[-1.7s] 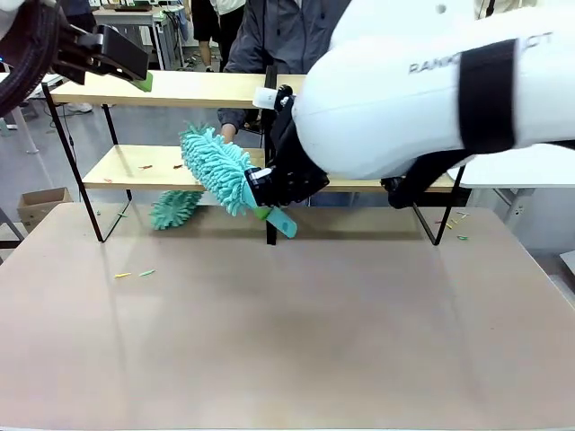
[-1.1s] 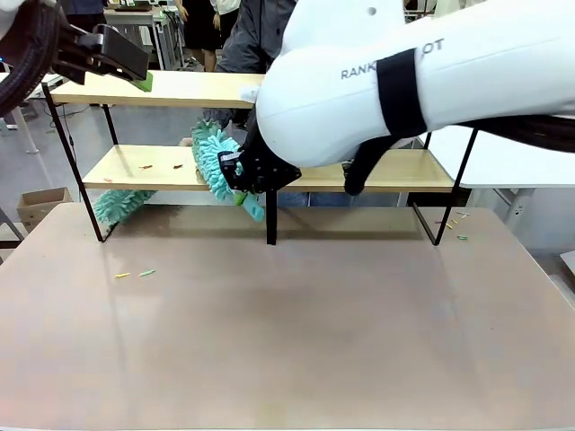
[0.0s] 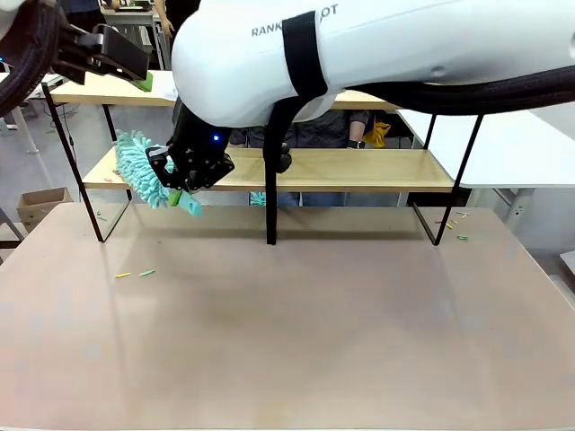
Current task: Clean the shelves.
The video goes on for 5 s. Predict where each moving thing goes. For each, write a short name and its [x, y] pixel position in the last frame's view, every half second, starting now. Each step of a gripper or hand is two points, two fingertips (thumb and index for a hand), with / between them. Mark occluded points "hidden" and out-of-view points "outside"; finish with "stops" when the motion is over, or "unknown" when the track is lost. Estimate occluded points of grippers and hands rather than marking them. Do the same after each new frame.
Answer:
turquoise microfiber duster: [151, 171] [149, 193] [162, 199] [238, 199] [326, 220] [370, 246] [428, 273] [469, 285] [517, 278] [564, 251] hidden
turquoise microfiber duster: [258, 194] [275, 193] [304, 190] [342, 152] [364, 66] [370, 30] [365, 31] [349, 42] [340, 54] [344, 63] [369, 47]
small orange-red scrap: [117, 172] [103, 229] [94, 262] stops
small salmon-pink scrap: [108, 181] [125, 227] [136, 255] stops
thin red scrap: hidden hidden [390, 87] [390, 87] [390, 87] [390, 87] [390, 87] [390, 87] [396, 88] [412, 110] [436, 206]
human hand on the left: [244, 168]/[241, 176] [257, 168]/[258, 177] [263, 158]/[264, 166] [266, 114]/[265, 124] [288, 57]/[293, 65] [302, 30]/[313, 35] [294, 21]/[307, 26] [275, 23]/[288, 33] [262, 31]/[273, 45] [261, 41]/[271, 58] [277, 27]/[289, 40]
human hand on the right: [347, 184]/[349, 195] [348, 189]/[351, 200] [351, 188]/[355, 199] [358, 180]/[361, 190] [364, 178]/[367, 189] [365, 178]/[368, 189] [364, 178]/[366, 189] [361, 179]/[363, 190] [359, 180]/[361, 190] [359, 180]/[361, 190] [364, 180]/[366, 190]
robot's right gripper: [180, 202]/[173, 202] [181, 203]/[174, 204] [246, 190]/[241, 192] [303, 208]/[300, 209] [443, 240]/[443, 242] [445, 256]/[445, 257] outside outside outside outside outside

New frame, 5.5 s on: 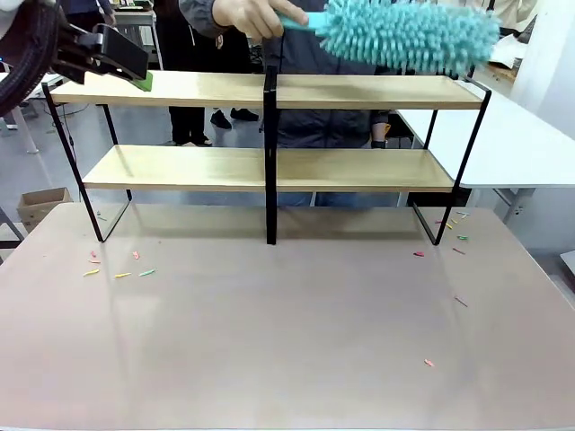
turquoise microfiber duster: hidden hidden hidden hidden hidden hidden [559, 43] [559, 43] [530, 79] [400, 249] [390, 293]
turquoise microfiber duster: [394, 32] hidden hidden hidden hidden hidden [261, 199] hidden [283, 203] stops
human hand on the left: [293, 13]/[307, 22] [280, 70]/[288, 78] [268, 127]/[270, 135] [255, 183]/[251, 192] [255, 194]/[249, 201] [257, 192]/[251, 198] [261, 191]/[255, 196] [269, 189]/[264, 195] [275, 187]/[270, 194] stops
human hand on the right: [369, 180]/[371, 190] [366, 181]/[367, 192] [363, 183]/[364, 194] [359, 185]/[360, 195] [358, 184]/[358, 195] [358, 184]/[356, 194] [360, 183]/[356, 193] [367, 184]/[362, 195] stops
robot's left gripper: [148, 85]/[88, 78] [148, 85]/[88, 78] [148, 85]/[88, 78] [148, 85]/[88, 78] [148, 85]/[88, 78] [148, 86]/[88, 78] [148, 85]/[88, 78] [148, 85]/[88, 78] [166, 103]/[110, 99] [151, 192]/[129, 219] [128, 237]/[126, 280]
robot's right gripper: outside outside outside outside outside outside outside outside outside [488, 284]/[489, 287] [480, 313]/[482, 316]

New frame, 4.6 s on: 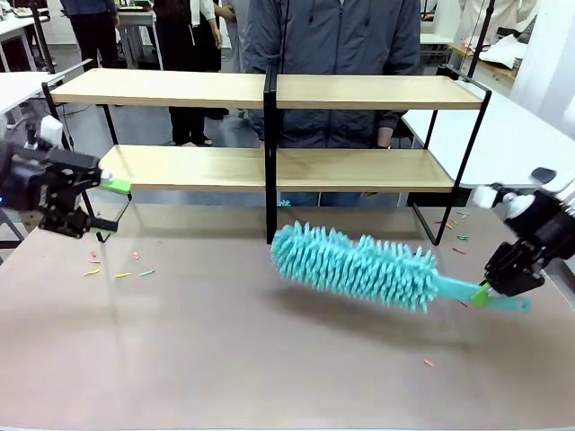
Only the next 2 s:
turquoise microfiber duster: [385, 273] [391, 298] [397, 330] stops
small salmon-pink scrap: [429, 363] [429, 363] hidden hidden [438, 409]
robot's left gripper: [135, 194]/[121, 227] [129, 237]/[126, 280] [115, 215]/[115, 258] stops
robot's right gripper: [477, 296]/[478, 299] [483, 311]/[485, 315] [502, 285]/[518, 309] [515, 248]/[523, 249] [482, 259]/[508, 229]

